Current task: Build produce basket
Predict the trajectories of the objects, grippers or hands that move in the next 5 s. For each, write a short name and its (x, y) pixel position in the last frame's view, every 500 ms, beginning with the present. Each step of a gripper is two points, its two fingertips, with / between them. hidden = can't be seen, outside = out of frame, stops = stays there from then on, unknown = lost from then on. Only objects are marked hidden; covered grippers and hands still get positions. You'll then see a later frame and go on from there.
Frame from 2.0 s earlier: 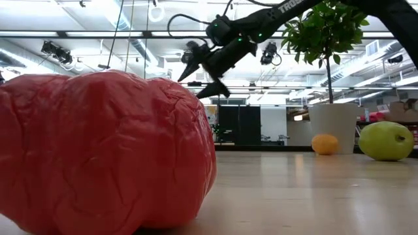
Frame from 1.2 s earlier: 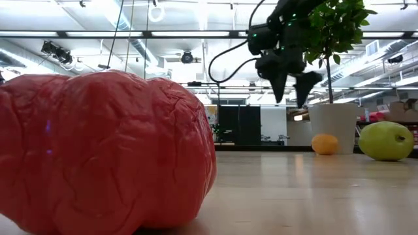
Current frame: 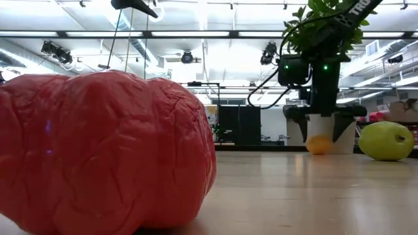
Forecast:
small orange: (319, 145) (321, 145) (304, 140) (239, 87) (202, 60) (182, 46) hidden hidden hidden hidden hidden
robot's left gripper: (158, 17)/outside (155, 18)/outside (155, 19)/outside (146, 33)/(165, 15) (143, 38)/(162, 24) (142, 28)/(161, 11) (138, 20)/(155, 2) (136, 21)/(151, 4) (138, 20)/(151, 1) (135, 22)/(147, 4) (132, 24)/(146, 5)
robot's right gripper: (305, 141)/(333, 141) (308, 148)/(335, 149) (297, 146)/(313, 149) (228, 81)/(238, 92) (207, 46)/(214, 59) (158, 53)/(167, 66) (146, 69)/(163, 87) (220, 90)/(243, 96) (290, 100)/(324, 101) (348, 120)/(389, 113) (358, 137)/(403, 128)

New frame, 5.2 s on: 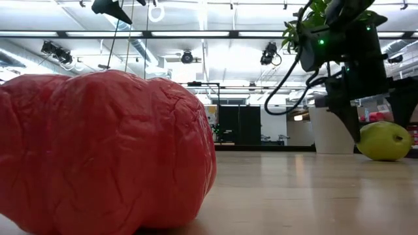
yellow-green pear: (384, 141) (370, 136) (276, 90) (192, 62) (155, 76) hidden hidden hidden hidden hidden hidden
robot's left gripper: (132, 24)/(146, 5) (132, 24)/(146, 5) (132, 24)/(145, 6) (137, 33)/(151, 17) (134, 33)/(149, 18) (129, 30)/(144, 12) (137, 39)/(150, 22) (164, 37)/(171, 12) (177, 27)/outside stops
robot's right gripper: (359, 143)/(404, 135) (365, 148)/(410, 140) (262, 93)/(292, 107) (184, 48)/(202, 70) (140, 55)/(161, 76) (159, 63)/(181, 82) (248, 76)/(277, 83) (321, 60)/(363, 56) outside outside outside

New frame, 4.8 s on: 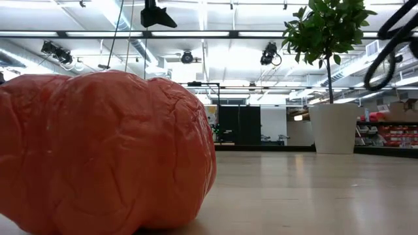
robot's left gripper: (176, 26)/outside (174, 28)/outside (174, 28)/outside (174, 28)/outside (175, 30)/outside (180, 24)/outside (190, 10)/outside outside (234, 5)/outside (226, 17)/outside (229, 9)/outside
robot's right gripper: outside outside outside outside outside outside (311, 42)/(319, 52) outside/(260, 1) outside outside outside

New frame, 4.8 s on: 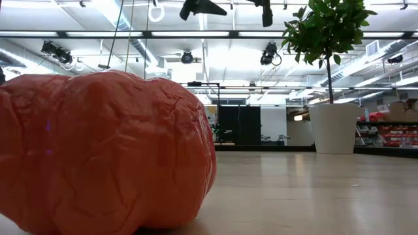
pinkish-red sweet potato: hidden (221, 2) (183, 40) hidden hidden hidden hidden hidden hidden hidden hidden
robot's left gripper: (226, 13)/outside (230, 9)/(233, 4) (184, 49)/(190, 45) (129, 65)/(141, 64) (128, 58)/(151, 49) (90, 42)/(136, 37) (84, 62)/(151, 56) (96, 74)/(163, 66) (73, 93)/(142, 93) (59, 114)/(134, 117) (47, 138)/(125, 145)
robot's right gripper: outside outside/(228, 5) outside/(240, 22) outside/(249, 32) (255, 21)/(270, 52) (273, 16)/(279, 51) (275, 12)/(277, 48) (285, 12)/(286, 49) (294, 10)/(292, 49) (298, 13)/(296, 52) (303, 17)/(301, 55)

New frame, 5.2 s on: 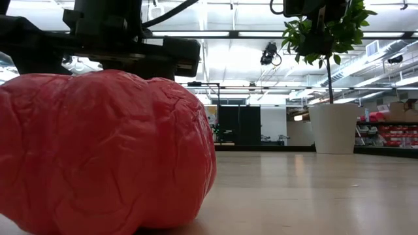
green lime: hidden hidden (150, 67) (145, 62) (147, 64) (154, 63) (160, 62) hidden hidden hidden hidden
robot's left gripper: (53, 138)/(128, 144) (94, 119)/(148, 119) (132, 50)/(161, 50) (137, 66)/(157, 67) (134, 63)/(152, 61) (144, 64)/(163, 60) (153, 63)/(171, 58) (145, 63)/(165, 59) (141, 47)/(175, 37) (76, 11)/(140, 1) outside/(24, 32)
robot's right gripper: (304, 17)/(301, 55) (307, 30)/(306, 63) (302, 35)/(305, 65) (295, 37)/(304, 66) (284, 37)/(295, 65) (283, 37)/(294, 65) (284, 37)/(295, 65) (284, 37)/(295, 65) (301, 40)/(308, 68) (316, 27)/(314, 61) (332, 13)/(323, 53)

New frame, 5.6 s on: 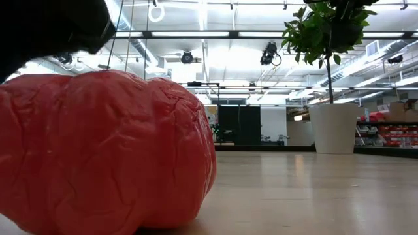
robot's left gripper: outside outside outside/(22, 119) (116, 54)/(157, 52) (125, 57)/(155, 55) (131, 62)/(155, 61) (140, 54)/(172, 45) (146, 22)/outside (184, 4)/outside outside outside
robot's right gripper: (349, 2)/(335, 47) (355, 0)/(340, 47) (350, 3)/(337, 48) (344, 5)/(334, 49) (326, 11)/(329, 51) (307, 17)/(316, 53) (308, 18)/(315, 54) (336, 9)/(328, 52) outside/(367, 53) outside/(403, 13) outside

